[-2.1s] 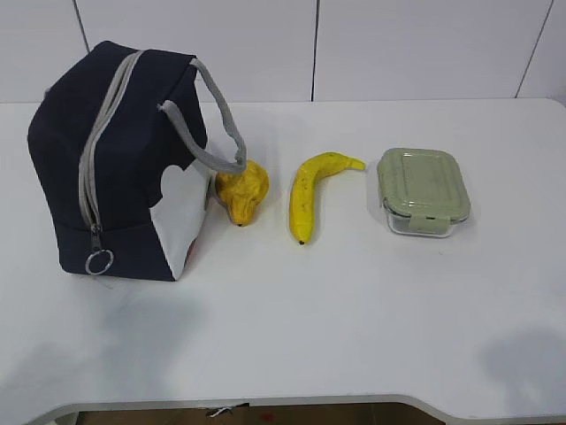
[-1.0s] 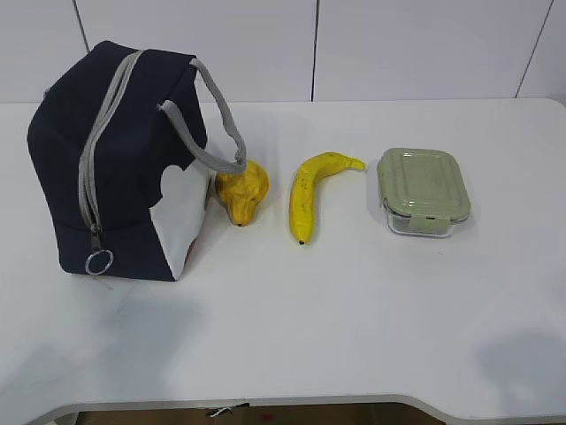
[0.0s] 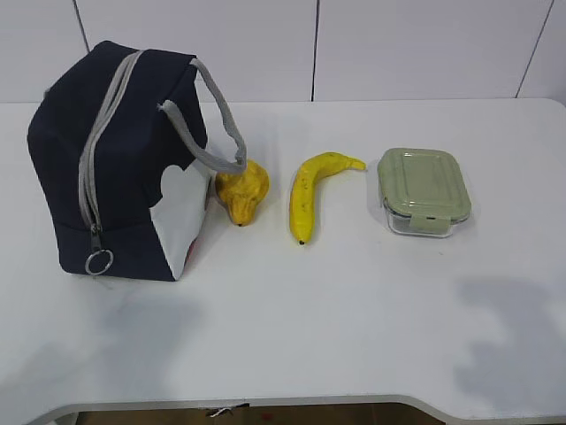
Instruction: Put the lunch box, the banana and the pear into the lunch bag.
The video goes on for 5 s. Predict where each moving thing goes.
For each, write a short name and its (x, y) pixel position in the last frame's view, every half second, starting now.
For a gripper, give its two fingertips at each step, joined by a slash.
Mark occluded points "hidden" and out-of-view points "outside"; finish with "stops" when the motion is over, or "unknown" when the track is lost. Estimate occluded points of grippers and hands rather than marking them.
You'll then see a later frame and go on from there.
robot's right gripper: outside outside (544, 241)/outside (478, 195)/(523, 202) (486, 154)/(509, 178) (480, 143)/(495, 165) (482, 136)/(500, 159) (473, 148)/(493, 170) (458, 167)/(475, 191) (445, 173)/(461, 197) (424, 174)/(440, 196)

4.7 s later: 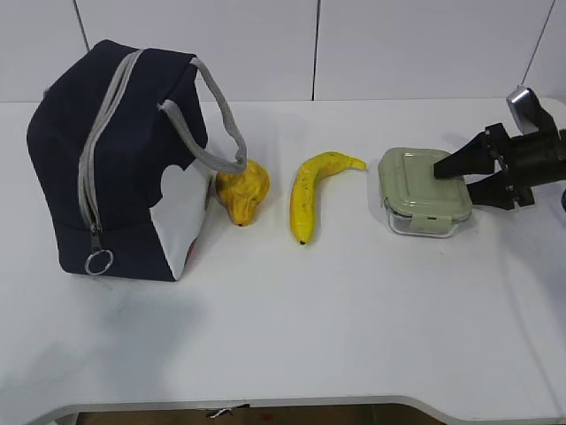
navy lunch bag: (121, 161) (121, 161) (121, 161) (121, 161) (121, 161) (121, 161) (121, 161) (121, 161) (121, 161) (124, 161) (133, 161)
lunch box with green lid: (424, 191) (415, 192) (410, 192) (410, 192) (412, 191) (403, 177) (371, 111) (311, 43) (242, 36) (194, 40) (172, 47)
robot's left gripper: outside outside outside outside outside outside outside outside outside (38, 78)/(69, 72) (91, 101)/(93, 101)
robot's right gripper: (436, 172)/(451, 195) (423, 178)/(438, 200) (424, 178)/(435, 195) (424, 178)/(434, 194) (424, 176)/(433, 193) (423, 164)/(435, 181) (399, 102)/(411, 122) (339, 22)/(348, 50) (246, 4)/(260, 36) outside/(245, 24) outside/(224, 28)

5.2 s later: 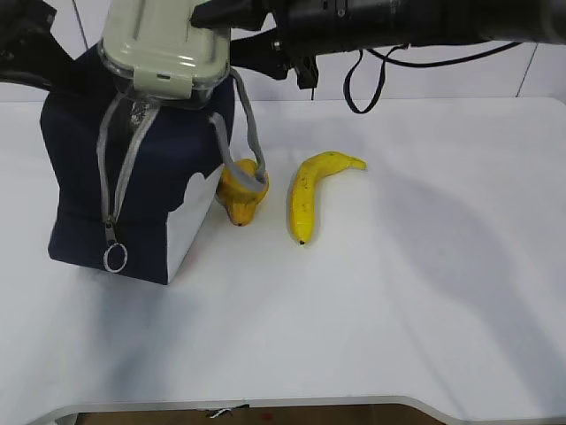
navy lunch bag: (136, 161) (109, 147) (121, 148) (121, 151) (124, 155) (121, 157) (120, 160) (120, 160) (120, 163) stops
lunch box with green lid: (164, 49) (176, 106) (152, 120) (148, 142) (149, 165) (138, 173) (132, 187) stops
robot's left gripper: (97, 85)/(99, 85) (102, 43)/(103, 42) (129, 57)/(131, 57) (143, 79)/(144, 78) (143, 79)/(145, 79) (144, 80)/(145, 80) (145, 88)/(147, 88) (145, 88)/(147, 88) (139, 95)/(141, 94) (135, 100)/(137, 100) (136, 105)/(137, 105)
robot's right gripper: (198, 22)/(216, 52) (204, 95)/(220, 119) (165, 103)/(184, 126) (162, 131)/(181, 151) (166, 157)/(185, 177) (158, 155)/(179, 181) (153, 158)/(172, 185) (177, 140)/(203, 155) (259, 103)/(293, 106) (290, 150)/(324, 148) (293, 175)/(326, 171)

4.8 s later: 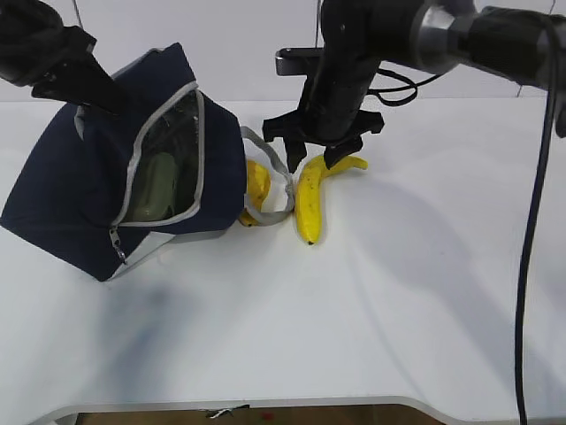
yellow banana: (319, 188) (320, 190) (322, 192) (323, 195) (328, 193) (332, 183) (273, 135) (206, 106) (190, 120) (173, 134) (167, 143)
robot's left gripper: (136, 104)/(137, 103) (136, 107)/(137, 107) (136, 107)/(137, 107) (136, 110)/(138, 110) (136, 110)/(138, 110) (134, 112)/(135, 112) (125, 103)/(127, 103) (119, 97)/(121, 97) (121, 82)/(123, 81) (122, 87)/(124, 86) (125, 88)/(127, 87)
robot's right gripper: (291, 167)/(324, 163) (293, 183)/(325, 179) (295, 189)/(327, 184) (302, 200)/(334, 194) (306, 207)/(338, 201) (318, 202)/(337, 197) (275, 130)/(295, 129) (185, 103)/(206, 112) (165, 112)/(186, 121) (149, 146)/(168, 152) (147, 114)/(166, 119)

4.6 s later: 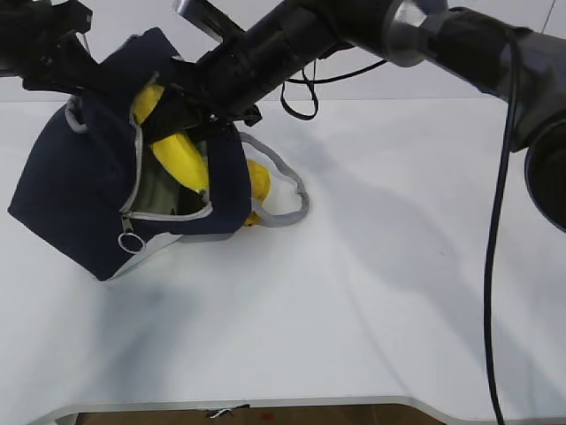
navy lunch bag: (128, 158) (128, 158) (128, 158) (128, 158) (127, 158) (117, 156) (90, 153) (63, 158) (50, 162) (44, 163) (44, 163)
lunch box with green lid: (138, 187) (138, 187) (138, 187) (138, 187) (138, 187) (132, 184) (116, 178) hidden hidden hidden hidden
yellow banana: (169, 138) (166, 145) (162, 152) (159, 159) (157, 151) (145, 144) (114, 142) (66, 145) (45, 146) (37, 147) (37, 147)
robot's left gripper: (122, 88)/(124, 87) (126, 88)/(127, 87) (127, 87)/(128, 86) (126, 88)/(128, 87) (125, 89)/(127, 88) (80, 93)/(82, 92) (24, 110)/(26, 110) outside outside stops
robot's right gripper: (148, 140)/(167, 145) (147, 113)/(166, 118) (131, 129)/(160, 139) (130, 145)/(164, 155) (135, 148)/(173, 157) (181, 107)/(219, 111) (232, 110)/(271, 106) (238, 111)/(278, 108) (242, 163)/(282, 157) (240, 200)/(278, 191) (232, 207)/(270, 197)

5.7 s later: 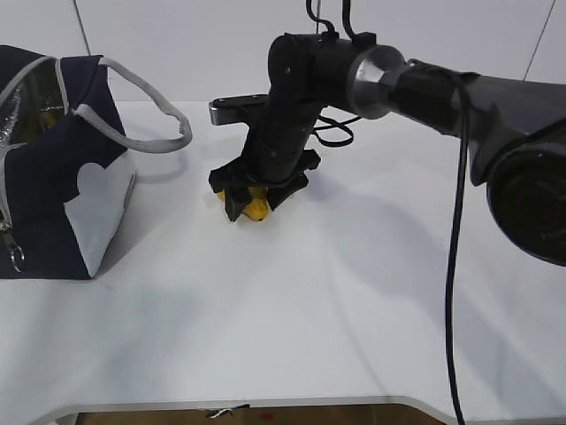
navy lunch bag: (44, 163) (44, 163) (44, 163) (44, 163) (44, 163) (45, 163) (46, 162) (48, 161) (51, 160) (54, 158) (65, 153)
yellow pear: (245, 189) (244, 188) (245, 188) (244, 187) (251, 174) (239, 88) (196, 23) (107, 24) (36, 45) (34, 42) (43, 86)
robot's left gripper: outside outside outside outside outside outside outside outside outside (8, 93)/(9, 92) (18, 79)/(19, 78)
robot's right gripper: (231, 214)/(267, 203) (238, 211)/(268, 201) (239, 216)/(267, 206) (245, 216)/(264, 209) (254, 206)/(272, 198) (261, 103)/(281, 95) (205, 56)/(229, 55) (108, 47)/(134, 53) (45, 89)/(71, 96) (22, 69)/(46, 84) (39, 127)/(61, 138)

